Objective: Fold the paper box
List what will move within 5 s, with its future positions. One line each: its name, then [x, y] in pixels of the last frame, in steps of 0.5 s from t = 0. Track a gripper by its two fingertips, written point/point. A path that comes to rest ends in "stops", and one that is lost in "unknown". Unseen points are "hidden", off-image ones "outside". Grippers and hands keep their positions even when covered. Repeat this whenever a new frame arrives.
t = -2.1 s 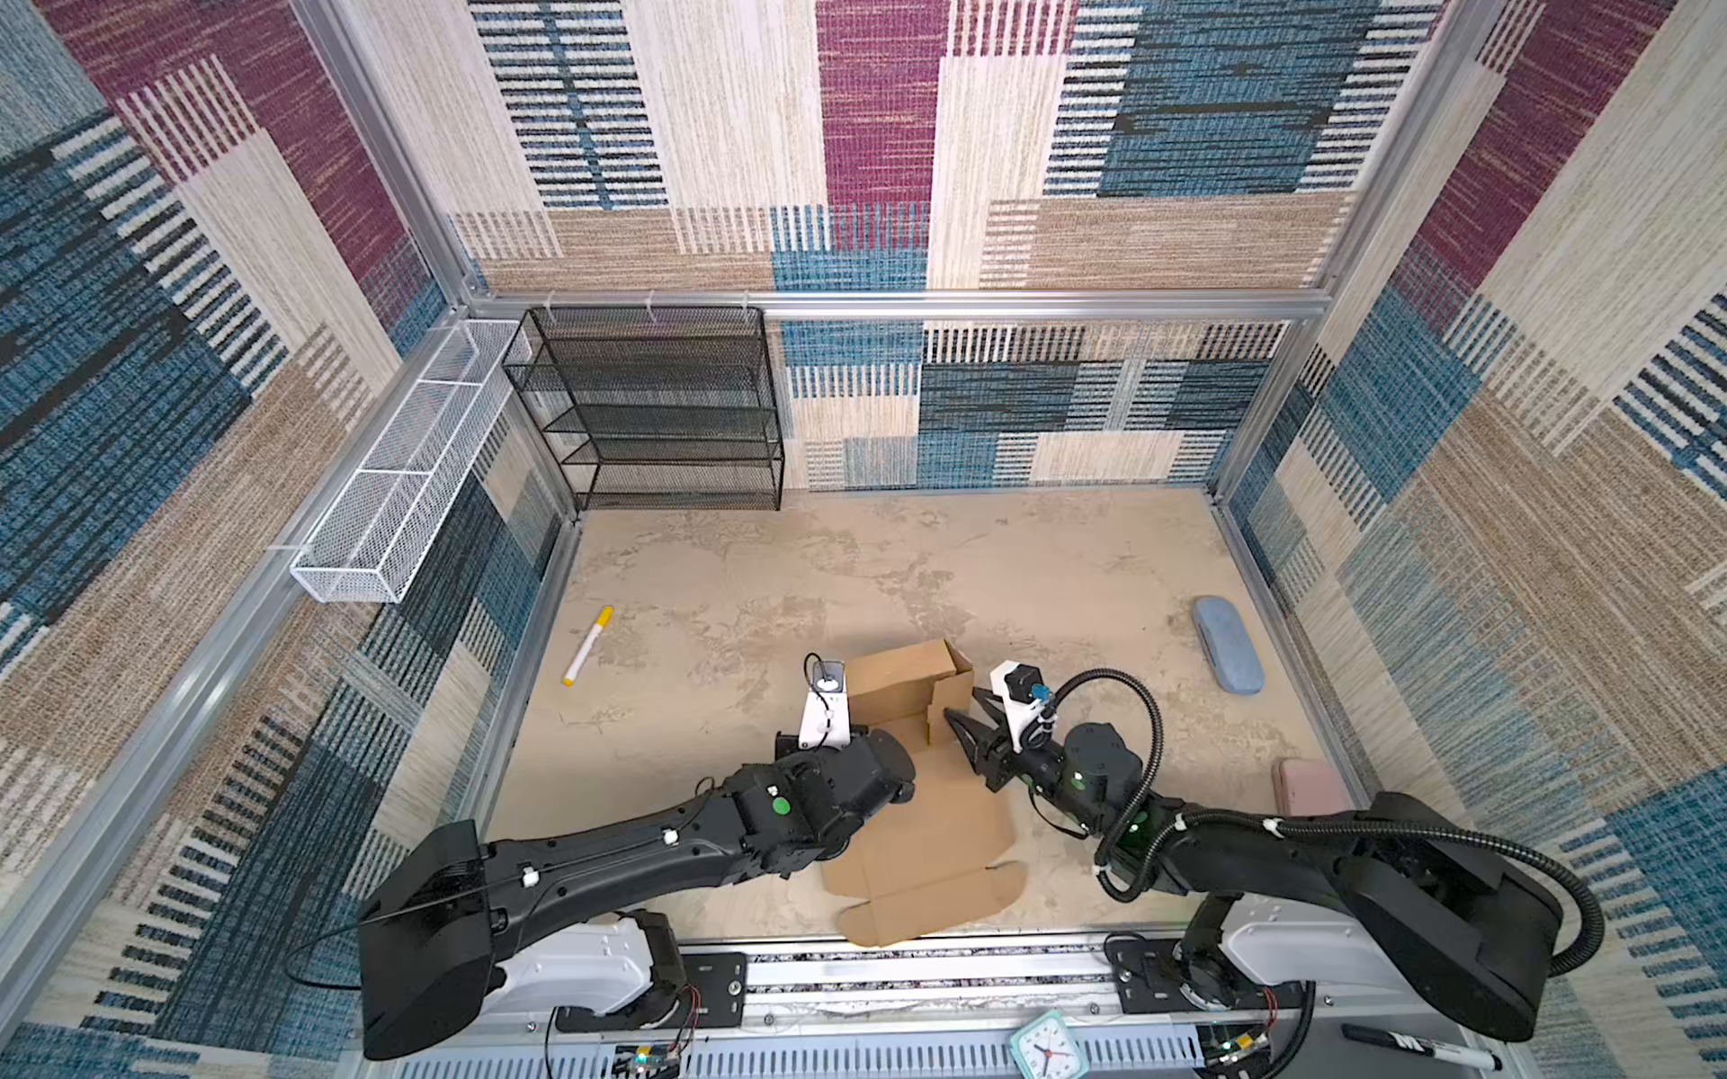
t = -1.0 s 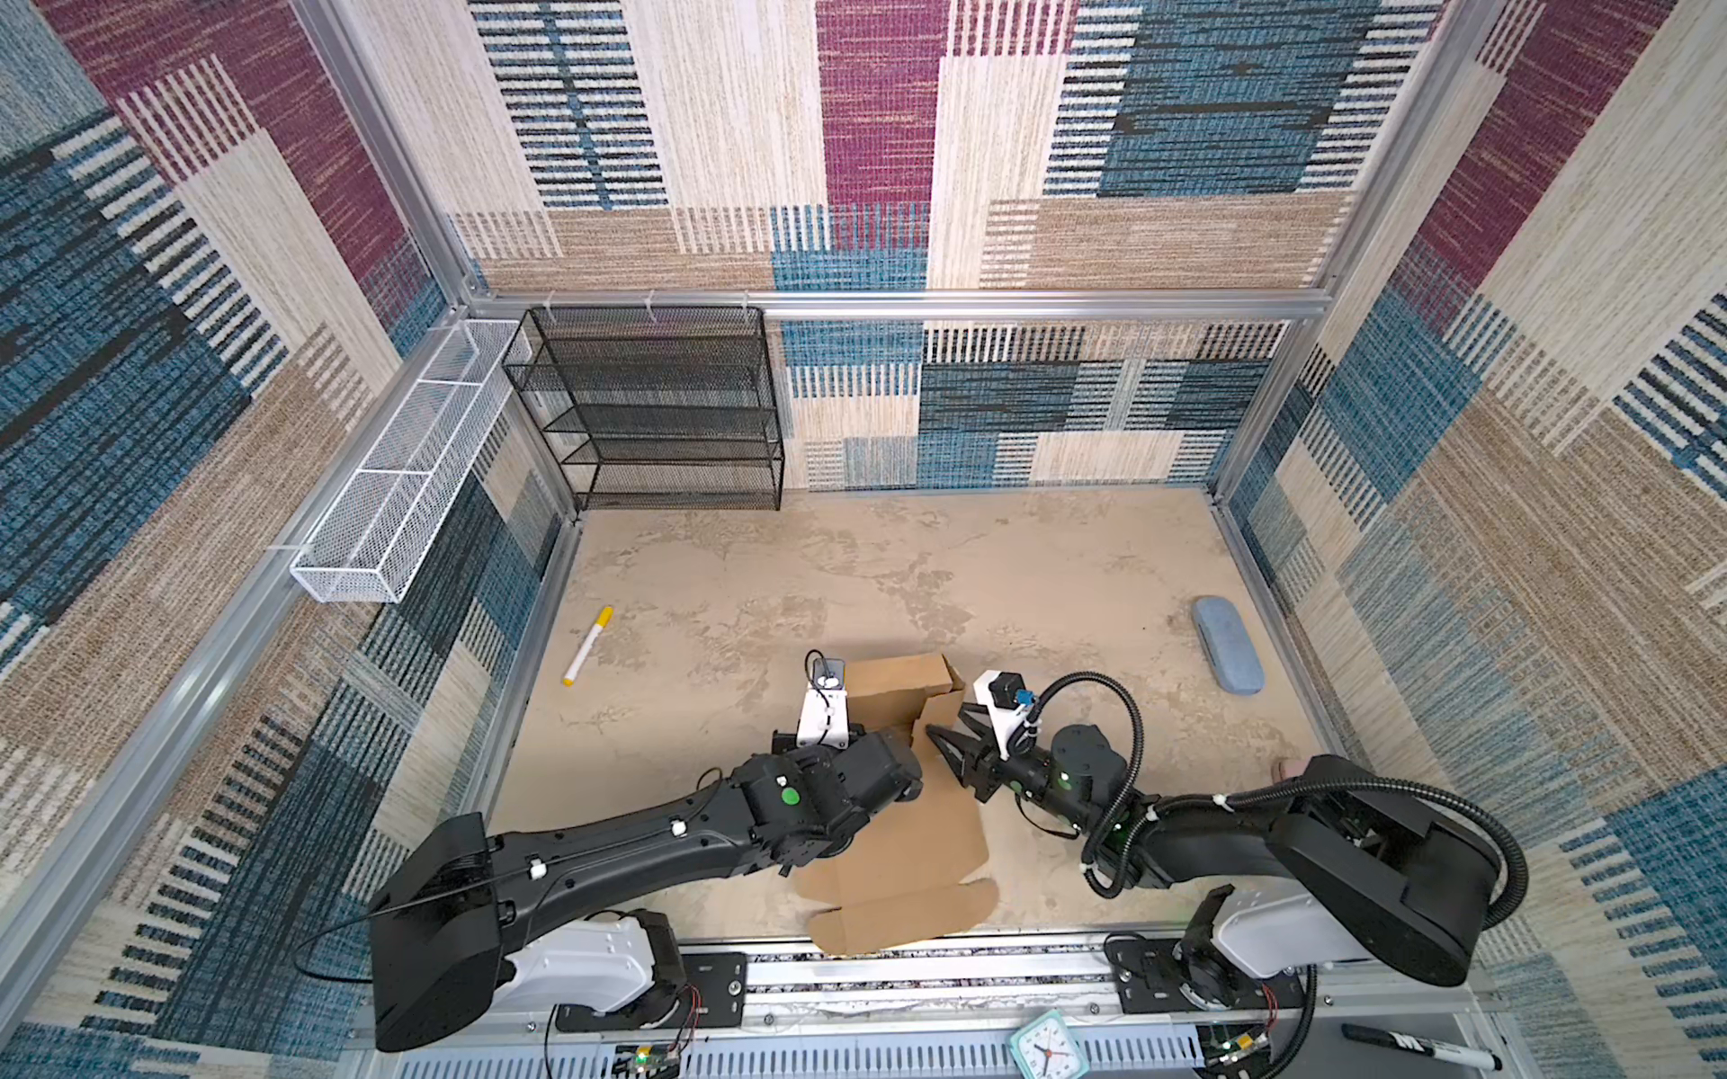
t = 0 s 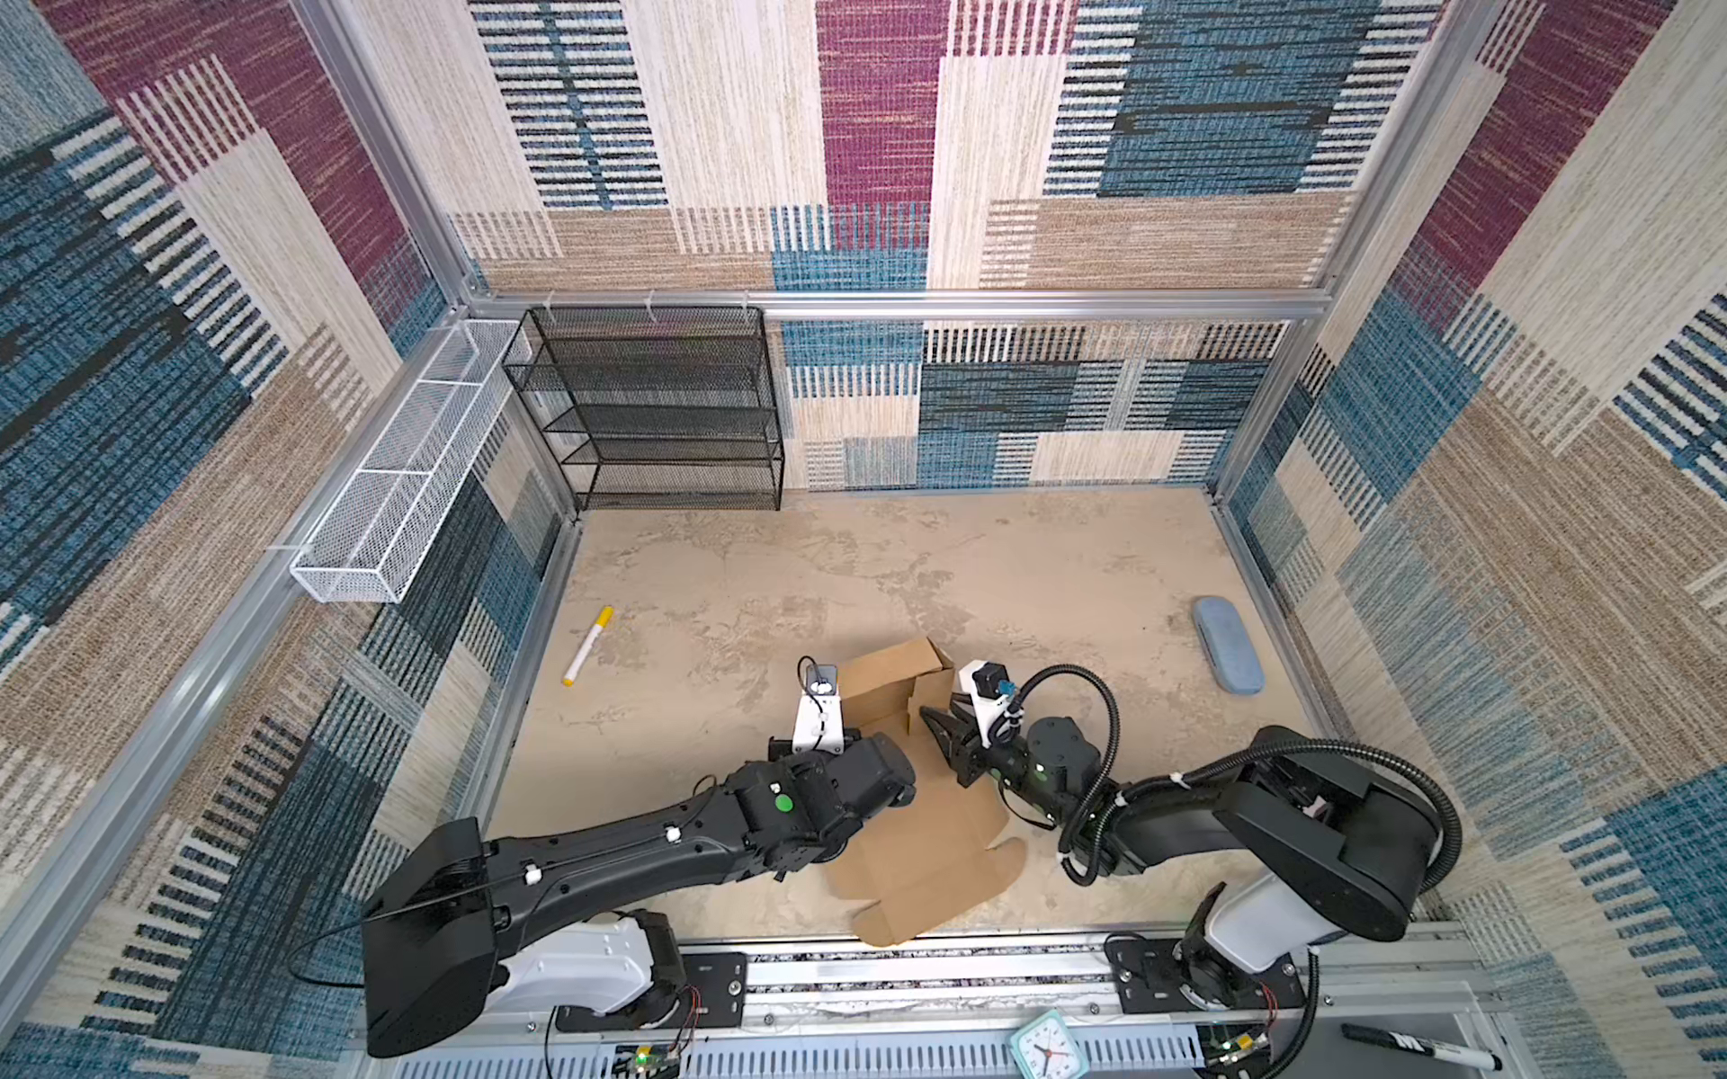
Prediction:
brown cardboard box: [912, 790] [907, 801] [898, 798] [890, 797] [885, 807] [878, 814] [872, 820] [877, 819] [881, 818] [888, 809] [896, 804]
robot's right gripper: [925, 707]/[943, 694] [939, 722]/[964, 703] [933, 735]/[956, 713] [926, 735]/[946, 711] [948, 731]/[969, 708] [962, 663]/[988, 658] [946, 719]/[970, 716] [930, 730]/[951, 719] [926, 749]/[946, 733] [919, 732]/[939, 716] [913, 714]/[930, 701]

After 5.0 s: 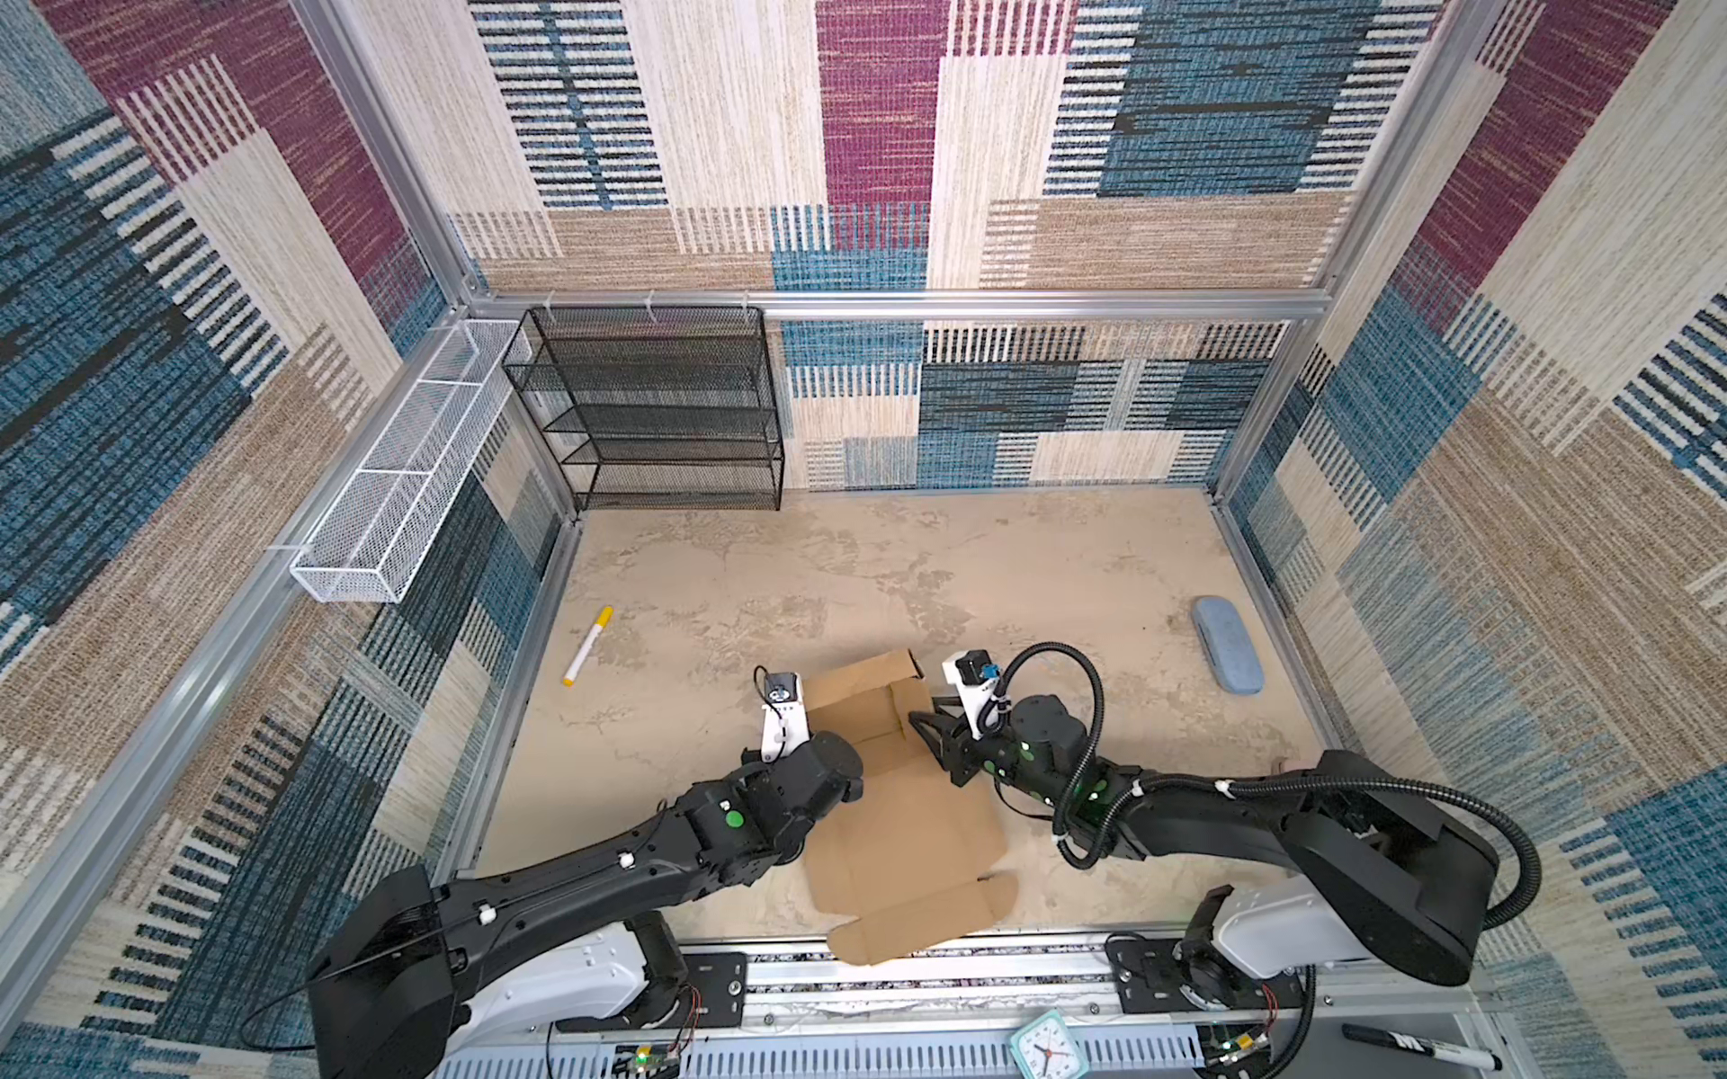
robot's left gripper: [801, 731]/[806, 731] [807, 727]/[811, 727] [809, 727]/[813, 727] [814, 725]/[819, 725] [813, 724]/[817, 723] [812, 724]/[817, 723] [813, 715]/[843, 711] [804, 706]/[856, 701] [808, 734]/[856, 733] [826, 732]/[868, 734] [821, 711]/[856, 713]
robot's right gripper: [913, 714]/[930, 701] [913, 703]/[925, 696] [922, 694]/[923, 694] [930, 700]/[933, 699] [931, 704]/[933, 703] [929, 700]/[932, 699] [954, 707]/[956, 707] [963, 704]/[965, 704] [966, 696]/[969, 695] [959, 691]/[961, 691] [948, 700]/[951, 700]

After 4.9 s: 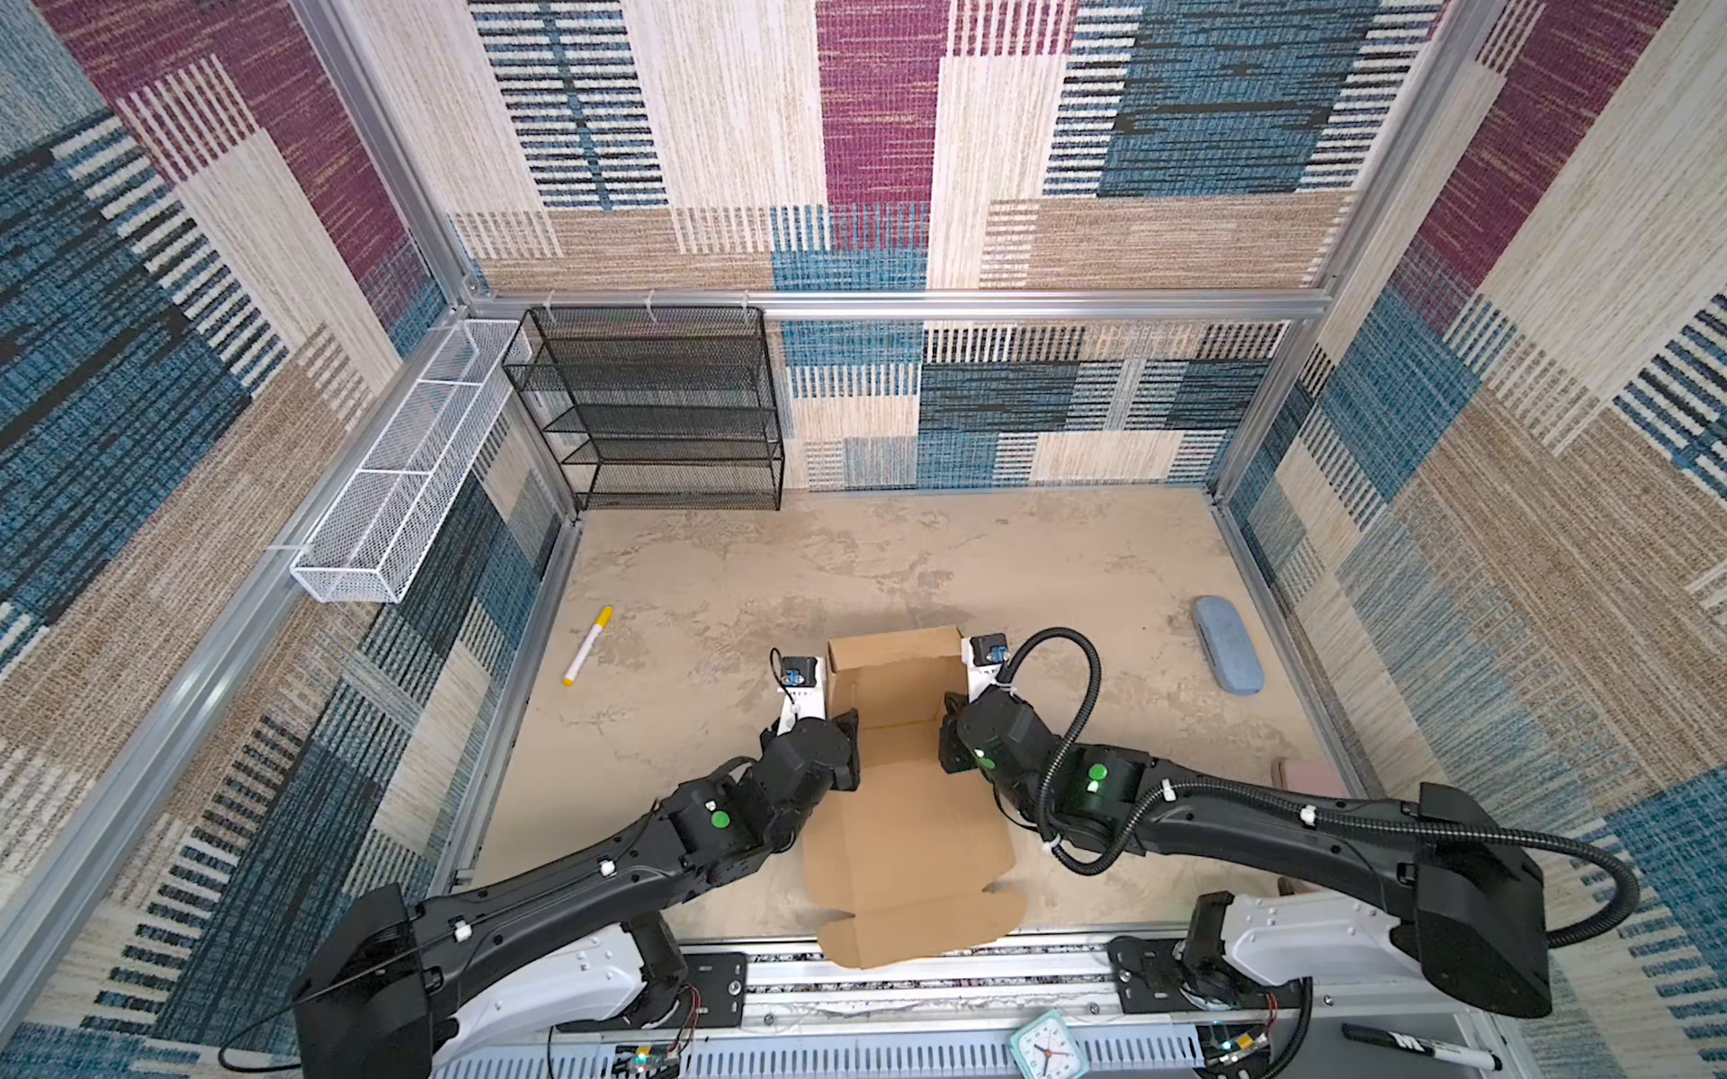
brown cardboard box: [907, 796] [900, 805] [881, 813] [855, 824] [838, 835] [831, 840] [826, 844] [826, 842] [833, 840] [839, 835] [840, 825]
robot's left gripper: [821, 713]/[856, 715] [823, 707]/[838, 708] [806, 713]/[811, 713] [777, 722]/[781, 721] [767, 726]/[771, 725] [761, 733]/[765, 732] [759, 733]/[763, 732] [742, 736]/[763, 731] [765, 743]/[770, 742] stops
robot's right gripper: [948, 697]/[951, 696] [949, 705]/[952, 704] [933, 709]/[936, 709] [907, 731]/[910, 729] [899, 736]/[902, 735] [891, 741]/[894, 740] [887, 745]/[890, 744] [886, 742]/[889, 741] [887, 744]/[890, 743] [885, 758]/[913, 746] [909, 759]/[941, 741]

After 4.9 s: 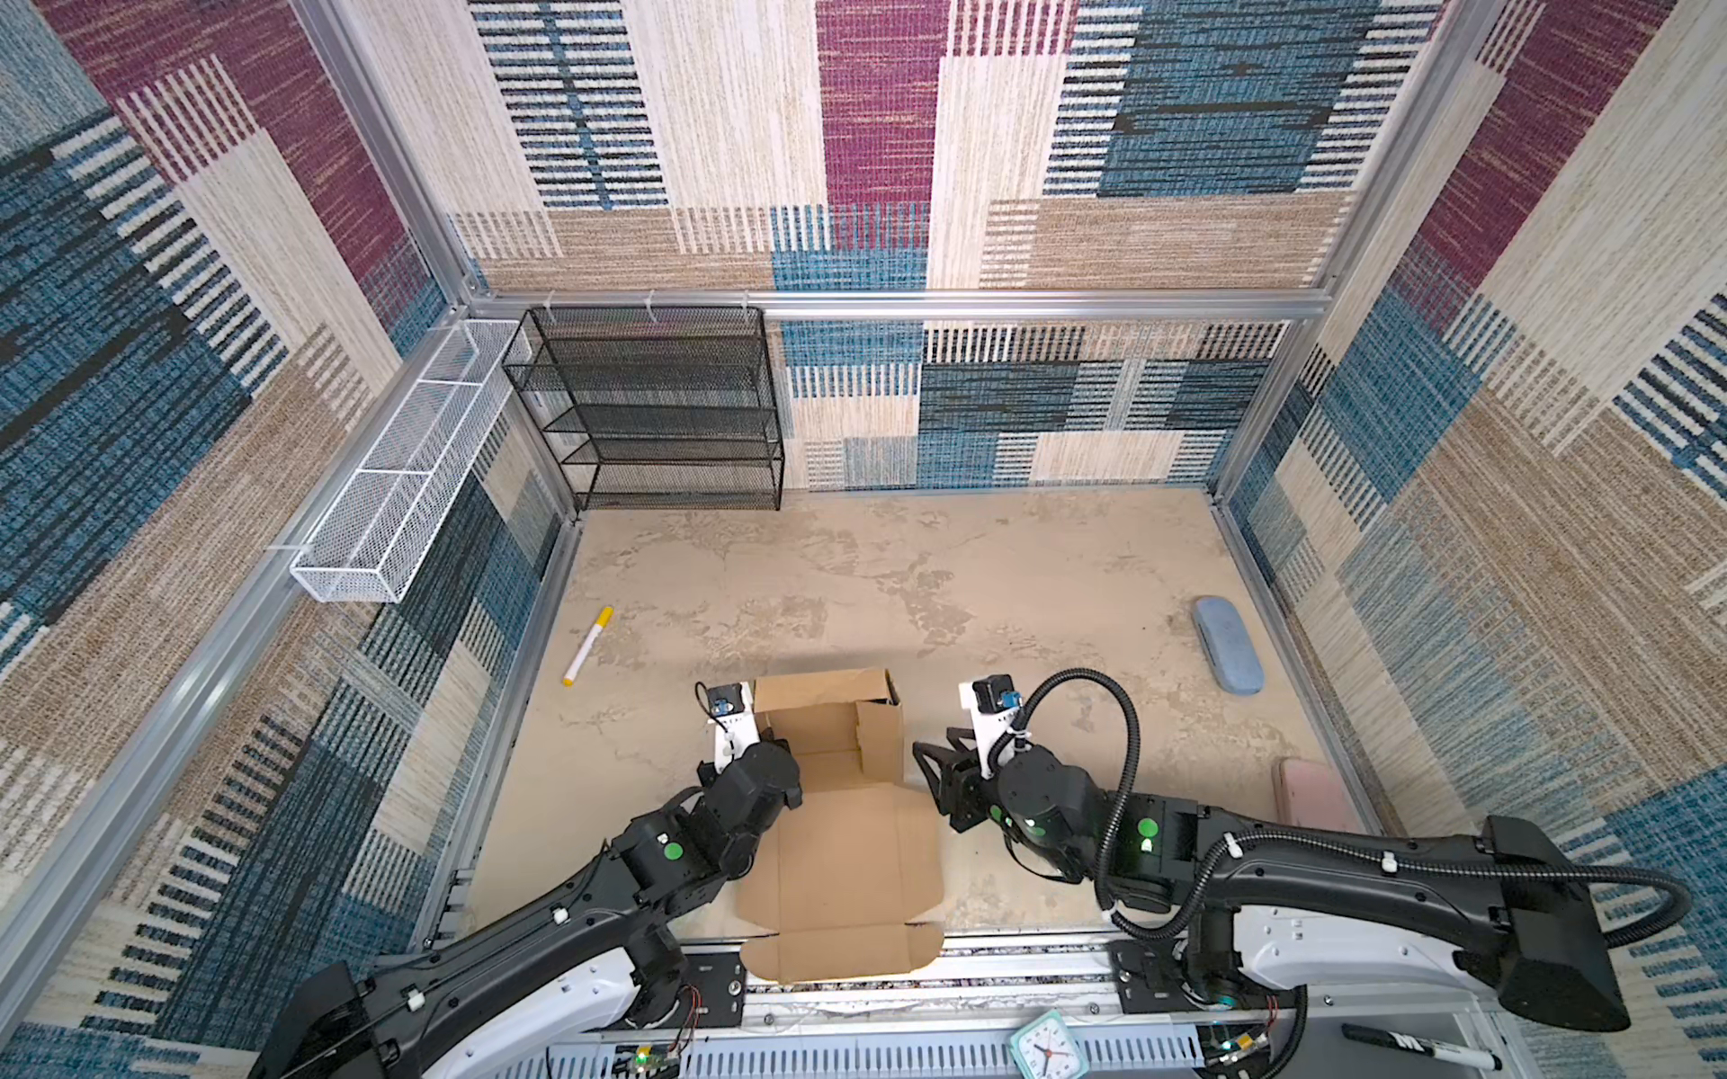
brown cardboard box: [839, 825] [842, 823] [853, 820] [863, 812] [862, 820] [865, 820] stops
robot's left gripper: [766, 733]/[770, 733] [771, 731]/[775, 730] [780, 732]/[784, 732] [781, 726]/[786, 725] [786, 730]/[790, 730] [784, 732]/[789, 732] [787, 726]/[792, 726] [801, 723]/[806, 723] [806, 724]/[810, 723] [803, 725]/[825, 724] [786, 723]/[827, 721]
robot's right gripper: [914, 748]/[946, 735] [882, 748]/[912, 730] [896, 710]/[906, 705] [901, 695]/[904, 694] [898, 725]/[907, 722] [894, 724]/[905, 721] [933, 730]/[966, 723] [934, 642]/[957, 641] [898, 684]/[912, 683] stops

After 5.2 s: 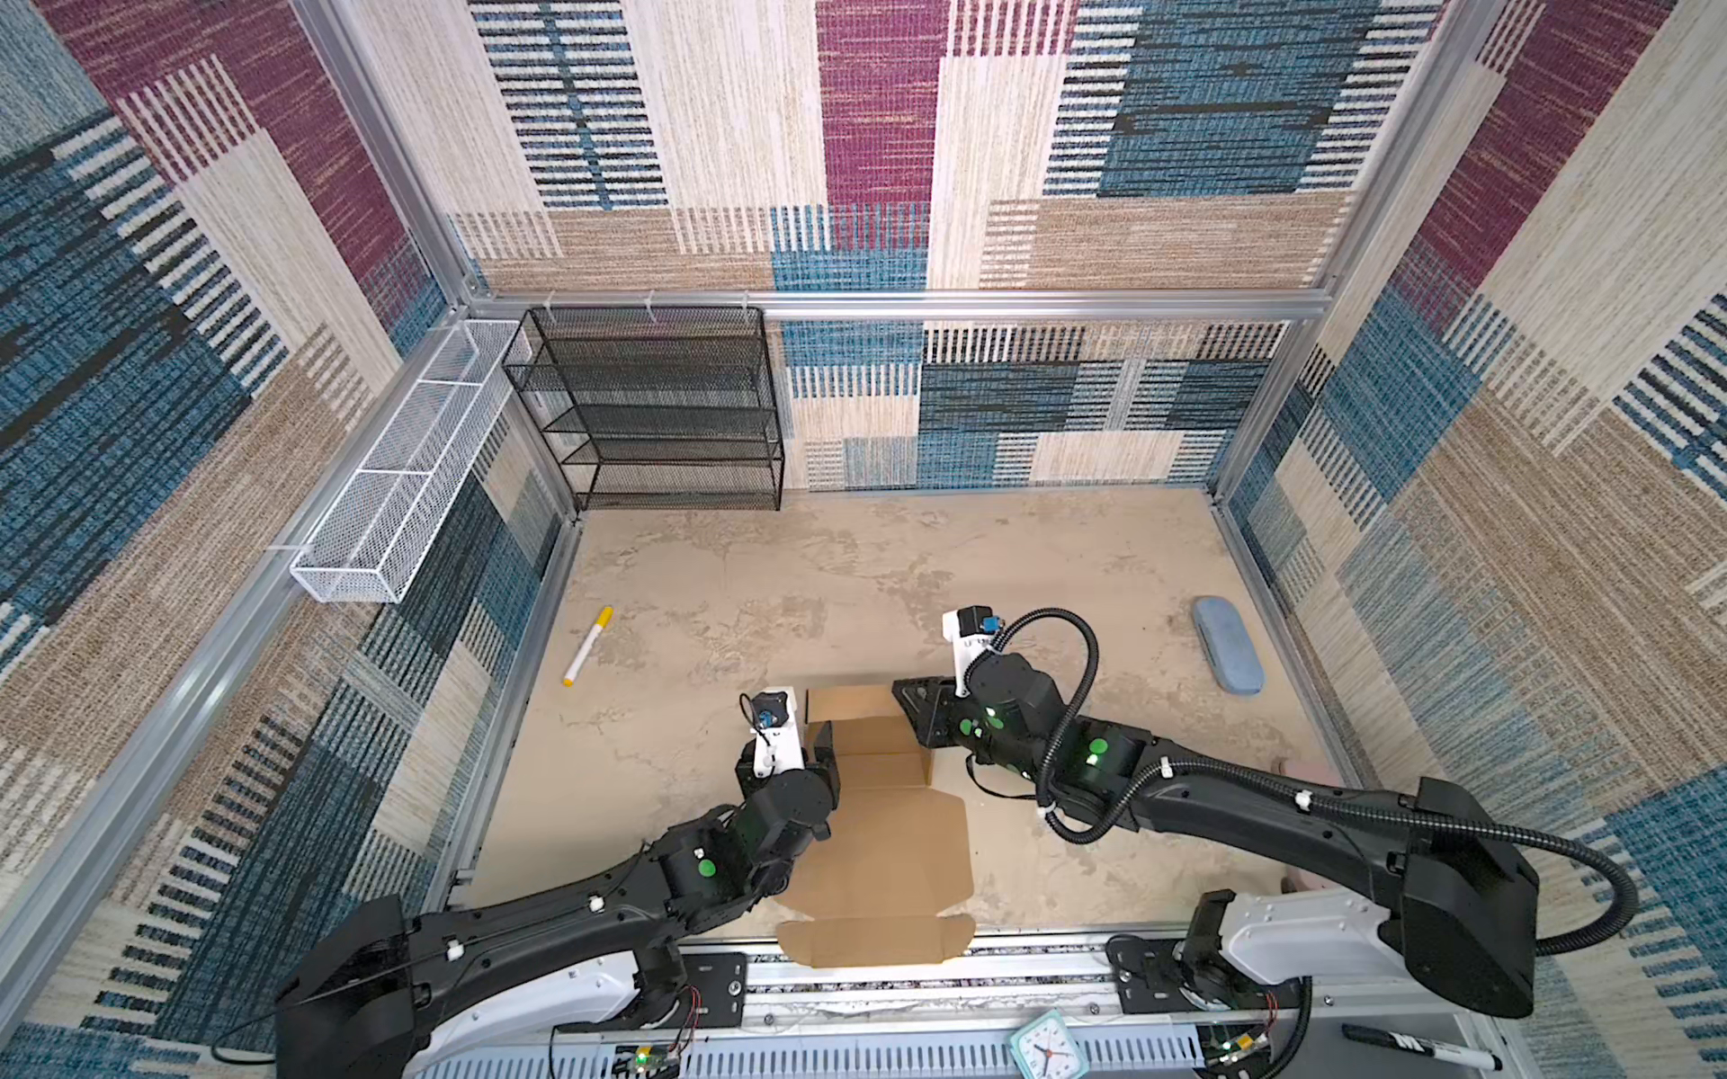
brown cardboard box: [874, 825] [873, 823] [872, 820] [872, 801] [864, 780] [854, 805] [850, 800] [834, 767] [838, 735] [869, 717] [875, 711]
robot's left gripper: [786, 723]/[828, 723] [793, 712]/[842, 713] [771, 715]/[824, 709] [770, 713]/[820, 700] [745, 705]/[792, 689] [789, 725]/[829, 710] [809, 711]/[848, 695] [823, 675]/[862, 662] [776, 622]/[823, 611] [708, 688]/[761, 673] [739, 789]/[782, 763]
robot's right gripper: [895, 686]/[907, 685] [885, 691]/[899, 691] [879, 675]/[893, 675] [877, 636]/[892, 637] [889, 573]/[919, 573] [919, 644]/[946, 642] [894, 653]/[920, 647] [890, 659]/[916, 655] [919, 676]/[946, 674] [936, 713]/[964, 712] [938, 748]/[963, 750]

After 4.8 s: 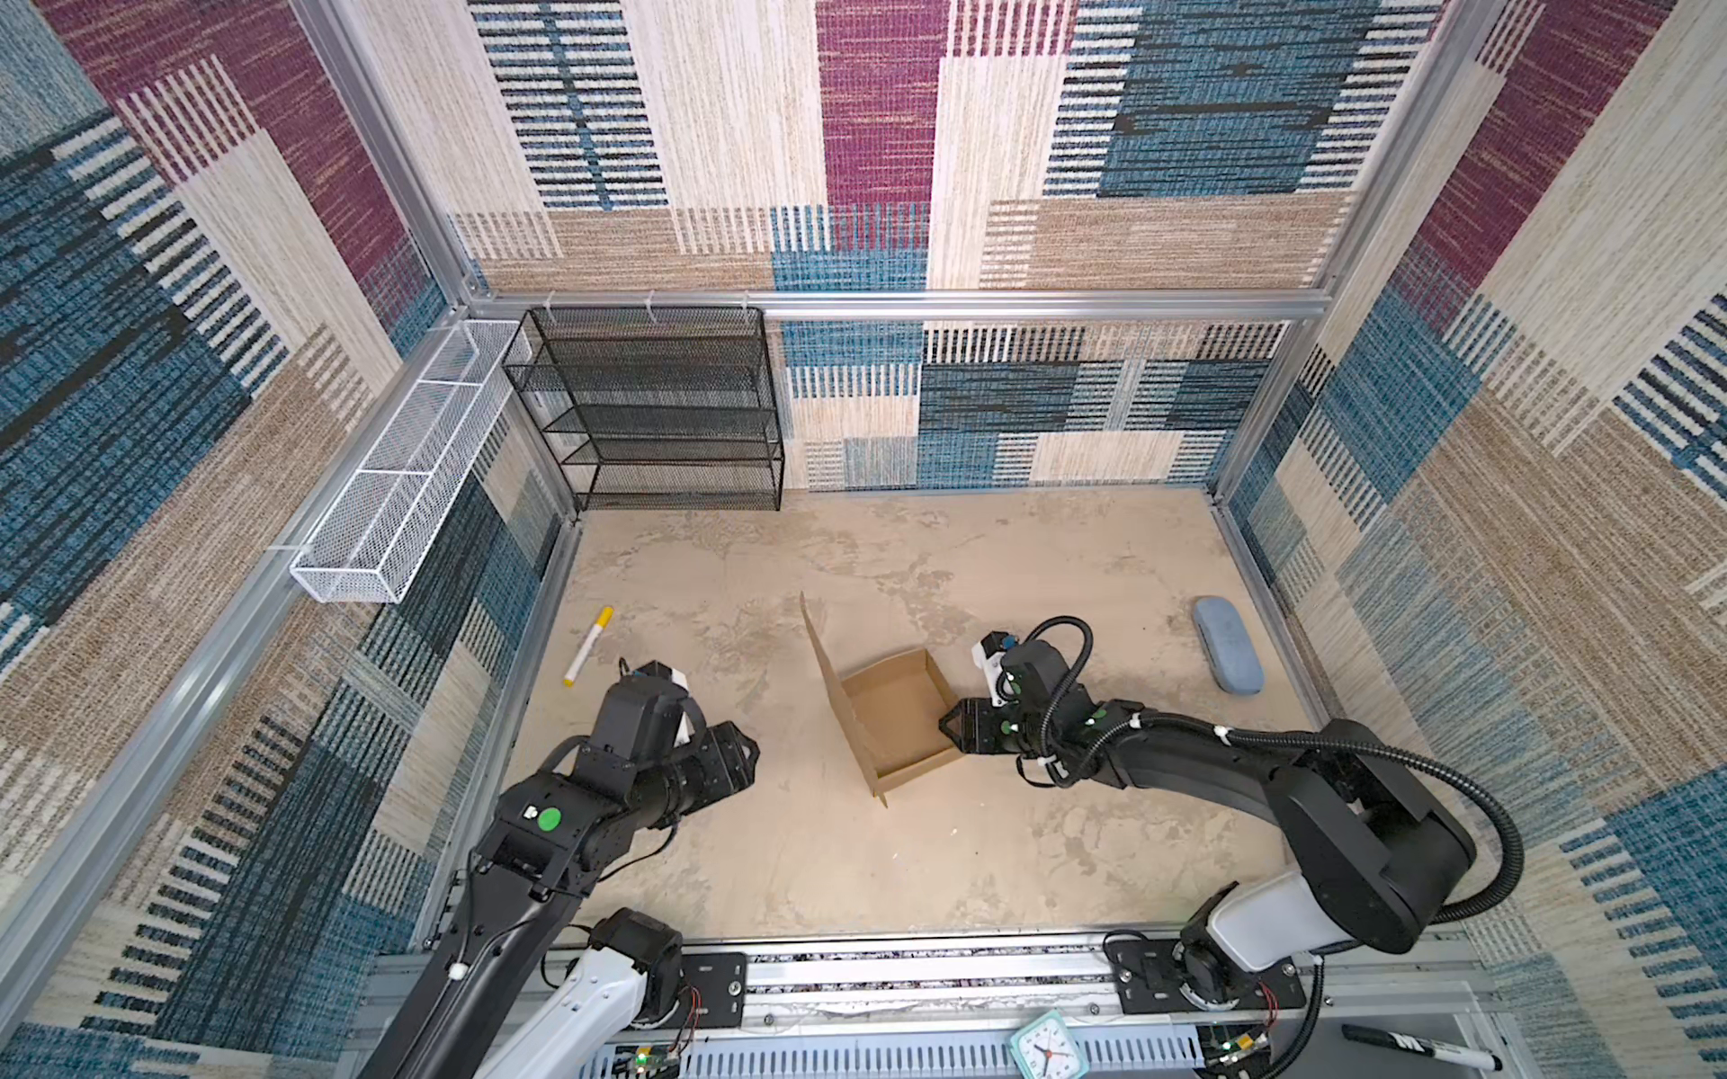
brown cardboard box: [882, 709] [868, 714] [855, 720] [855, 720] [855, 720] [856, 720] [858, 720] [861, 720] [857, 724] [845, 731] [887, 721]
robot's left gripper: [709, 771]/[757, 748] [764, 756]/[806, 729] [778, 685]/[817, 661] [751, 720]/[785, 689] [755, 811]/[774, 756] [780, 799]/[788, 750] [792, 775]/[795, 743] [796, 760]/[798, 740] [789, 755]/[789, 747] [765, 755]/[765, 751] [830, 715]/[831, 712]
robot's right gripper: [940, 724]/[968, 725] [906, 773]/[930, 773] [867, 800]/[891, 795] [920, 725]/[949, 724] [935, 691]/[963, 690] [938, 700]/[965, 700] [942, 703]/[967, 703] [952, 694]/[978, 695] [973, 675]/[1003, 683] [949, 640]/[984, 644] [978, 681]/[1010, 686]

